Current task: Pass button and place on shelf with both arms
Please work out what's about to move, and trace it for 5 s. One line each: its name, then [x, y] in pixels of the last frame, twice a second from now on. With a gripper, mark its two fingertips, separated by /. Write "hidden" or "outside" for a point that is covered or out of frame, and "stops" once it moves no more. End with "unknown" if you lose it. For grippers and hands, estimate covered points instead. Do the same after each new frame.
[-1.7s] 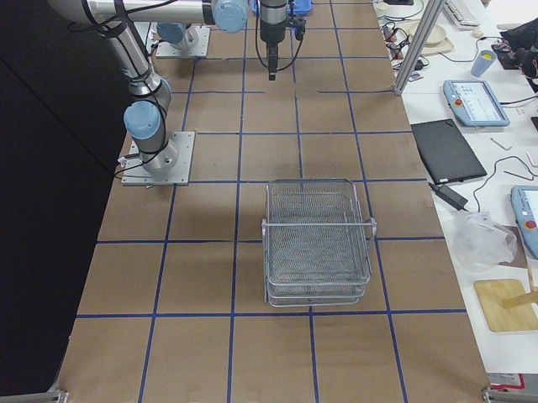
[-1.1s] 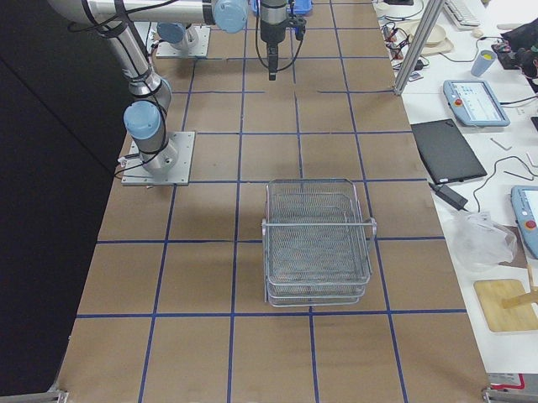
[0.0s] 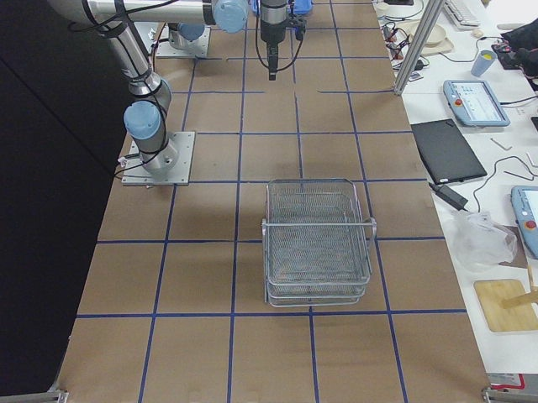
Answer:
robot's left gripper: outside outside outside outside outside outside outside outside outside [281, 10]/[280, 6] [285, 14]/[283, 9]
robot's right gripper: [272, 64]/[272, 80] [272, 65]/[272, 80] [273, 65]/[272, 81] [274, 65]/[272, 81] [274, 66]/[272, 82] [274, 66]/[272, 82] [277, 65]/[271, 81] [283, 56]/[271, 73] [293, 41]/[273, 56] [297, 32]/[274, 42] [298, 32]/[273, 35]

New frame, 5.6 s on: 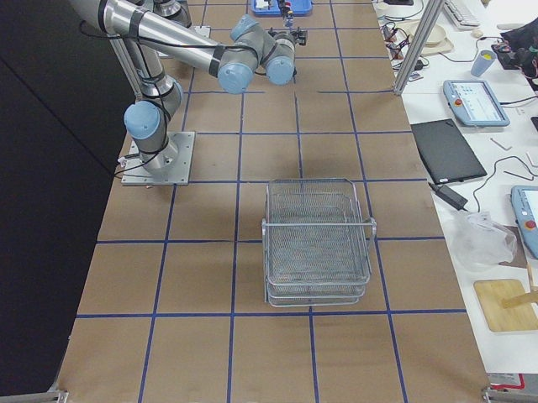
robot's right gripper: [299, 29]/[274, 29] [305, 32]/[280, 30] [301, 30]/[277, 28] [303, 24]/[279, 23] [306, 24]/[281, 22] [307, 25]/[282, 24] [301, 22]/[277, 21] [299, 20]/[275, 20] [297, 19]/[279, 19] [294, 18]/[284, 18] [294, 18]/[285, 18]

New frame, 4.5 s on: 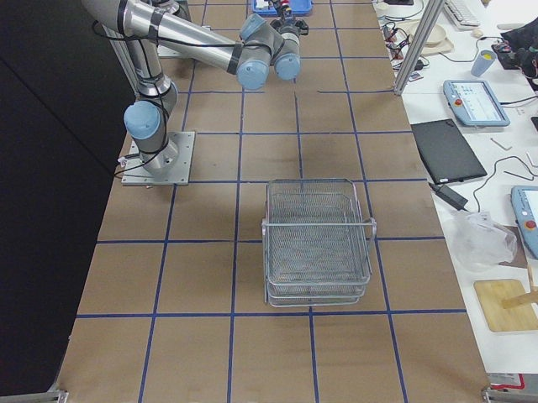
red and blue push button: [287, 13] hidden hidden hidden [296, 106] [309, 145] [316, 175] [313, 188] [312, 190] stops
robot's left gripper: [282, 14]/[279, 8] [282, 14]/[278, 6] [285, 11]/outside [295, 10]/outside outside outside outside outside stops
robot's right gripper: [294, 18]/[284, 18] [294, 18]/[285, 18] [302, 23]/[293, 23] [306, 48]/[297, 52] [299, 98]/[293, 105] [311, 135]/[310, 142] [315, 168]/[314, 176] [312, 178]/[311, 186] [311, 180]/[310, 188] stops

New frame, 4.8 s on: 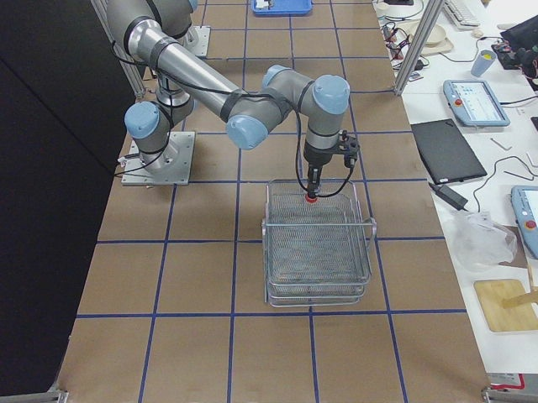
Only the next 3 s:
robot's right gripper: [311, 182]/[310, 191] [311, 181]/[309, 194] [304, 158]/[301, 181] [295, 95]/[293, 114] [278, 59]/[278, 75] [267, 53]/[267, 69] [265, 50]/[266, 67]

